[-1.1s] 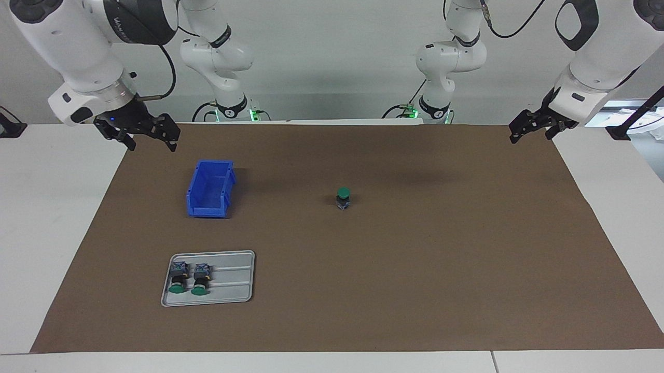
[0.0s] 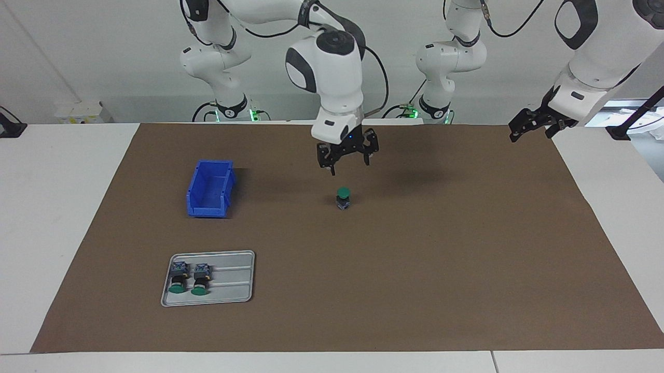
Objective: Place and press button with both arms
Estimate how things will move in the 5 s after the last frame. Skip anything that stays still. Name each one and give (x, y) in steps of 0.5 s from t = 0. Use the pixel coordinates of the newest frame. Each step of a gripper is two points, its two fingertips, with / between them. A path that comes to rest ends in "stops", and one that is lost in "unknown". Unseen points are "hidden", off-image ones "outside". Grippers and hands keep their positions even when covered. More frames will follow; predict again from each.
green-capped push button: (342, 198) (342, 198) (342, 198) (342, 197) (295, 186) (229, 181) (204, 185) (204, 191) (206, 195) stops
robot's right gripper: (332, 172)/(363, 163) (343, 211)/(367, 199) (337, 211)/(359, 198) (338, 207)/(351, 199) (312, 196)/(323, 192) (205, 183)/(218, 179) (197, 190)/(209, 188) (201, 195)/(212, 194) (200, 195)/(214, 194) (181, 186)/(211, 182) (155, 143)/(193, 139)

